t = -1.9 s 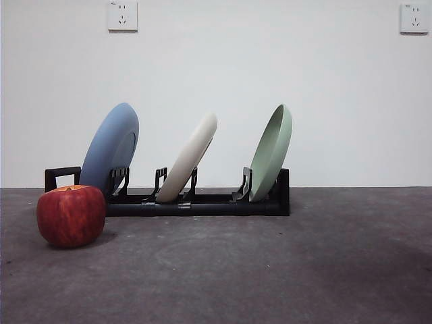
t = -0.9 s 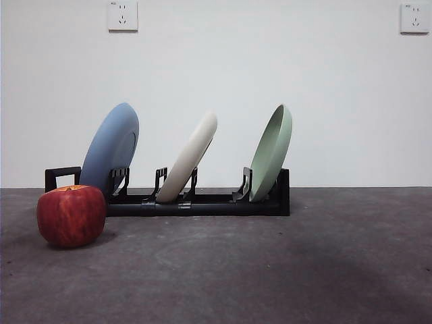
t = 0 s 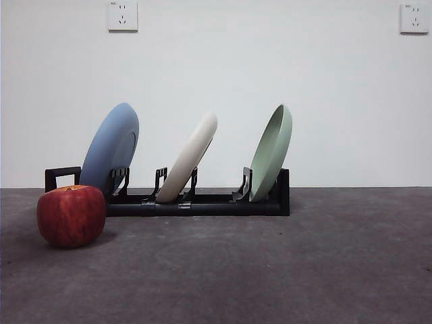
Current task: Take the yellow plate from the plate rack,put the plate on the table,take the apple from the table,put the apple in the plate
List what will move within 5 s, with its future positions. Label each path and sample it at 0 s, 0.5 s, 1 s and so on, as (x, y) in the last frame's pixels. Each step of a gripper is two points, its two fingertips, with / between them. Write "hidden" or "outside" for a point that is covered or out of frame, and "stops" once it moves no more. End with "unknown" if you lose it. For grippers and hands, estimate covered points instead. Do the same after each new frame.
pale yellow plate: (187, 157) (187, 157) (187, 157) (187, 157) (187, 157) (187, 156) (189, 151) (180, 57) (203, 64) (195, 207) (207, 237)
left gripper: outside outside outside (160, 72)/(200, 50) (184, 136)/(218, 129) (198, 138)/(214, 136) (198, 125)/(209, 127) (188, 15)/(199, 17) (216, 39)/(221, 46) (204, 215)/(208, 225) (206, 256)/(208, 269)

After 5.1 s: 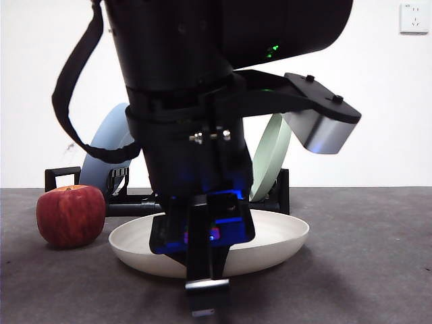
red apple: (71, 216) (71, 216) (71, 216) (71, 216) (71, 216) (71, 216) (71, 216) (71, 216) (74, 213) (92, 166) (165, 102)
left gripper: (207, 265)/(208, 278) (212, 252)/(219, 282) outside outside outside outside outside outside outside outside outside
right gripper: outside outside outside outside (159, 8)/(216, 70) (68, 65)/(136, 105) (39, 167)/(112, 181) (23, 209)/(103, 210) (37, 217)/(105, 214) (58, 171)/(123, 167) (135, 102)/(194, 106)

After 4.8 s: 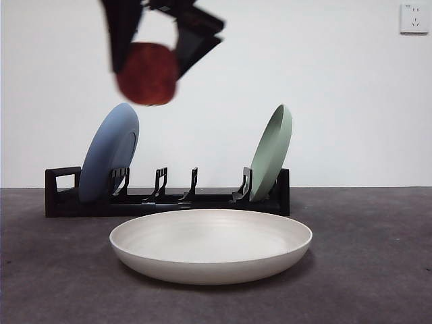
red apple: (146, 74) (188, 137) (224, 195) (233, 221) (229, 221) (224, 220) stops
right gripper: (116, 73)/(175, 80) (158, 138)/(217, 138) (194, 197)/(252, 192) (201, 223)/(262, 218) (195, 215)/(259, 215) (205, 141)/(272, 158) (228, 67)/(296, 100) outside outside outside outside

